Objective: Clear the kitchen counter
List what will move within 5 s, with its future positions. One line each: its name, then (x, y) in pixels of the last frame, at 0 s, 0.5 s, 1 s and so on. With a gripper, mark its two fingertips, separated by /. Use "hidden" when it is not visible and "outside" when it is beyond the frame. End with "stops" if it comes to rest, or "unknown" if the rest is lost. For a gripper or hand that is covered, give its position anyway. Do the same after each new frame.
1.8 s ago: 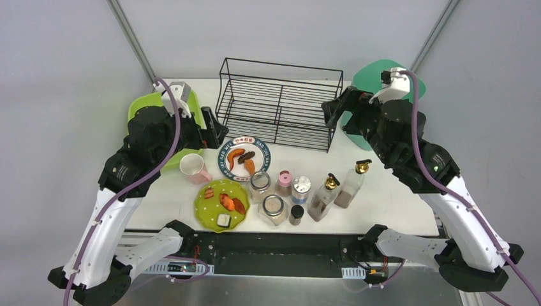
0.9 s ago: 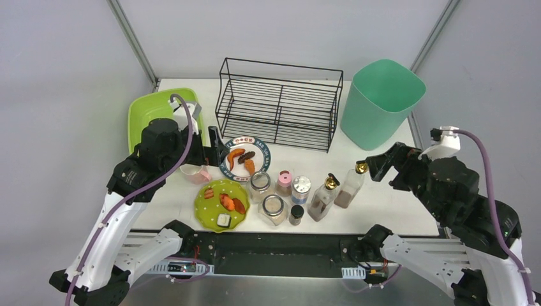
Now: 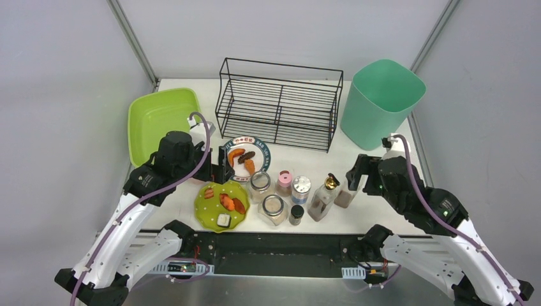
glass bottle with gold spout: (352, 185) (352, 185) (351, 185) (351, 185) (353, 182) (356, 162) (350, 129) (340, 97) (332, 70) (327, 60) (325, 55)
robot's right gripper: (348, 173)/(374, 175) (347, 170)/(367, 170) (350, 170)/(363, 169) (353, 168)/(363, 167) (355, 167)/(365, 166) (361, 145)/(372, 144) (354, 106)/(367, 105) (331, 58)/(344, 56) (330, 32)/(342, 31) (330, 13)/(341, 13) (328, 12)/(339, 12)

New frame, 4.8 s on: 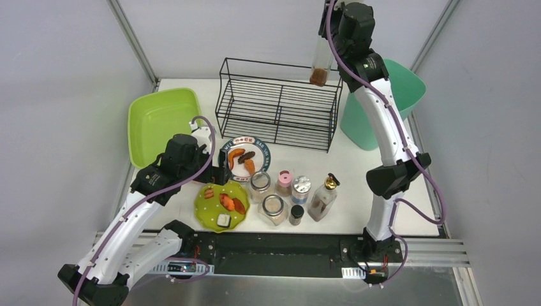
glass bottle with gold spout: (324, 55) (326, 55) (329, 54) (326, 57) (321, 71) (324, 73) stops
robot's right gripper: (326, 13)/(337, 13) (334, 7)/(344, 8) (337, 5)/(347, 7) (334, 11)/(344, 12) (320, 38)/(329, 37) (323, 42)/(331, 41) (319, 44)/(337, 41) (330, 48)/(358, 46) (354, 98)/(381, 102) (346, 156)/(368, 152) (337, 185)/(355, 180)

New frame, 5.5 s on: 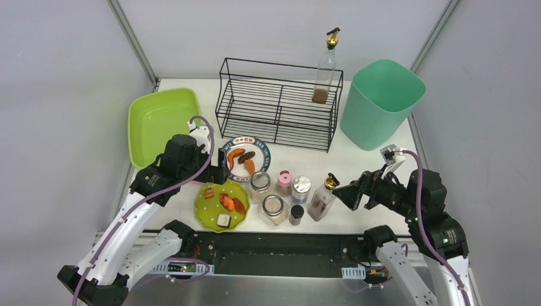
glass bottle with gold spout: (323, 199) (323, 199) (321, 198) (320, 198) (320, 197) (323, 190) (335, 159) (328, 129) (308, 90) (293, 60) (298, 48)
robot's right gripper: (333, 190)/(350, 183) (328, 189)/(343, 182) (315, 196)/(331, 184) (314, 184)/(330, 173) (316, 184)/(327, 177) (321, 179)/(329, 174) (331, 146)/(342, 142) (324, 96)/(337, 93) (304, 53)/(316, 51) (292, 20)/(303, 19) (298, 8)/(309, 8)

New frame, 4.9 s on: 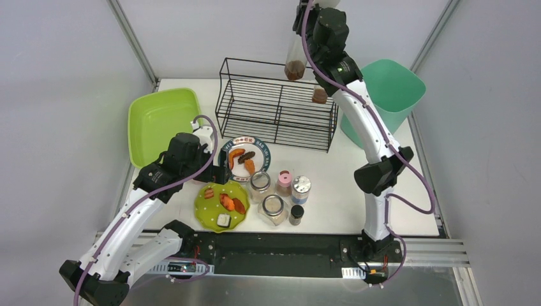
glass bottle with gold spout: (298, 48) (295, 48) (298, 55) (299, 60) (301, 65) stops
robot's right gripper: (300, 7)/(311, 7) (295, 7)/(306, 8) (302, 12)/(313, 14) (299, 24)/(309, 24) (300, 34)/(310, 35) (302, 37)/(315, 39) (297, 37)/(318, 40) (296, 57)/(322, 58) (312, 124)/(336, 123) (299, 174)/(325, 169) (291, 183)/(316, 178)

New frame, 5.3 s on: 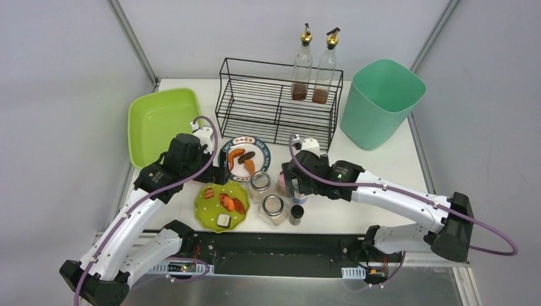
tall jar with blue label: (300, 190) (303, 181) (306, 171) (294, 122) hidden hidden hidden hidden hidden (274, 63) (273, 96)
robot's left gripper: (207, 169)/(230, 174) (207, 169)/(230, 174) (207, 169)/(231, 174) (207, 169)/(231, 174) (207, 169)/(231, 174) (208, 170)/(232, 174) (208, 170)/(232, 174) (208, 170)/(232, 174) (208, 170)/(232, 174) (208, 170)/(232, 174) (220, 161)/(241, 168)
robot's right gripper: (289, 187)/(314, 181) (295, 187)/(311, 183) (303, 168)/(320, 164) (294, 121)/(313, 117) (273, 64)/(292, 63) (265, 58)/(282, 57) (270, 59)/(287, 59) (269, 62)/(286, 63) (270, 62)/(287, 63) (272, 60)/(290, 60) (291, 91)/(310, 87)

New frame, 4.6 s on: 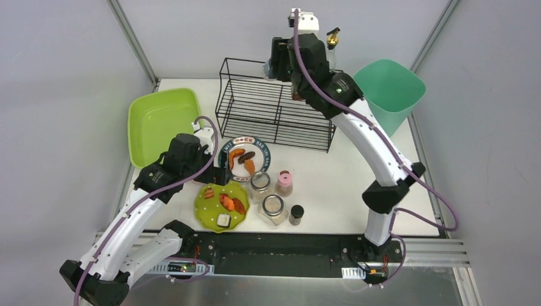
tall jar with blue label: (274, 63) (273, 108) (272, 153) (266, 182) (253, 175) (249, 176) (249, 177) (252, 171) (261, 136) (265, 92) (269, 51)
robot's left gripper: (209, 170)/(232, 174) (225, 158)/(245, 167) (245, 144)/(255, 160) (259, 153)/(258, 169) (261, 161)/(256, 178) (263, 159)/(258, 175) (262, 162)/(260, 170) (266, 158)/(265, 166) (268, 122)/(273, 129) (269, 69)/(279, 73) (267, 37)/(279, 41)
robot's right gripper: (273, 61)/(292, 60) (292, 111)/(310, 106) (282, 159)/(296, 152) (269, 169)/(278, 159) (258, 163)/(266, 153) (255, 162)/(263, 153) (253, 162)/(262, 153) (264, 157)/(279, 144) (307, 141)/(330, 132) (312, 156)/(335, 148) (311, 162)/(334, 153)

